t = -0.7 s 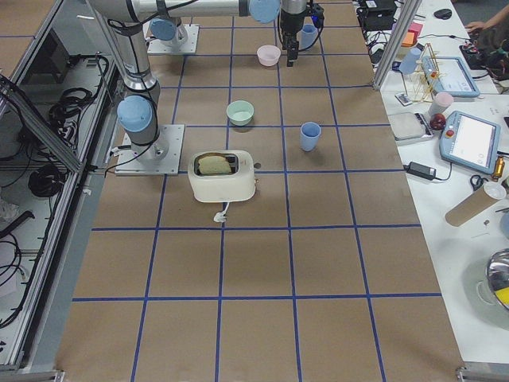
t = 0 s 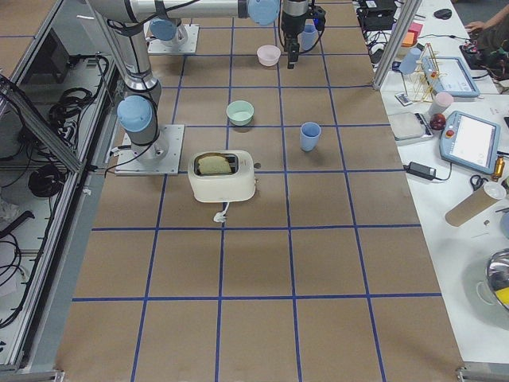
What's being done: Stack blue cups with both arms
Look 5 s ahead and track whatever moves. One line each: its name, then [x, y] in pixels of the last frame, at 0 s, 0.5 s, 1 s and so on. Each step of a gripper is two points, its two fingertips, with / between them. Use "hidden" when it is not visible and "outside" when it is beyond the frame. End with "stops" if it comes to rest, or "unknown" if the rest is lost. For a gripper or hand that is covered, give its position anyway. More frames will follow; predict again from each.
blue cup: [310, 136] [310, 136] [310, 136] [310, 136] [310, 136] [310, 136] [310, 136] [310, 136] [310, 135] [309, 134] [308, 112]
blue cup: [308, 37] hidden hidden hidden hidden [305, 49] [303, 59] [299, 70] [298, 75] stops
left gripper: outside outside outside outside outside [314, 39]/[314, 37] [308, 49]/[308, 46] [301, 62]/[301, 58] [297, 45]/[297, 42] [295, 20]/[295, 16] outside
right gripper: [291, 68]/[291, 64] [294, 71]/[294, 66] [297, 75]/[298, 69] [301, 80]/[302, 74] [312, 105]/[312, 99] [324, 130]/[323, 124] [322, 140]/[321, 133] [317, 146]/[316, 138] [315, 145]/[314, 138] [313, 141]/[313, 137] [309, 115]/[309, 113]

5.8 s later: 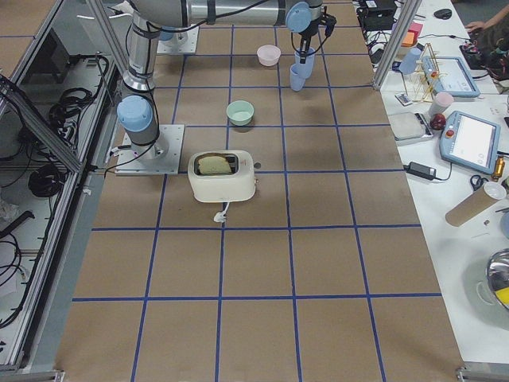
right gripper: [302, 63]/[302, 60] [301, 61]/[301, 58] [300, 58]/[300, 56] [299, 57]/[299, 54] [301, 60]/[301, 56] [303, 62]/[304, 58] [308, 66]/[308, 61] [321, 72]/[321, 66] [300, 64]/[301, 60] [297, 66]/[297, 61] [295, 68]/[295, 63]

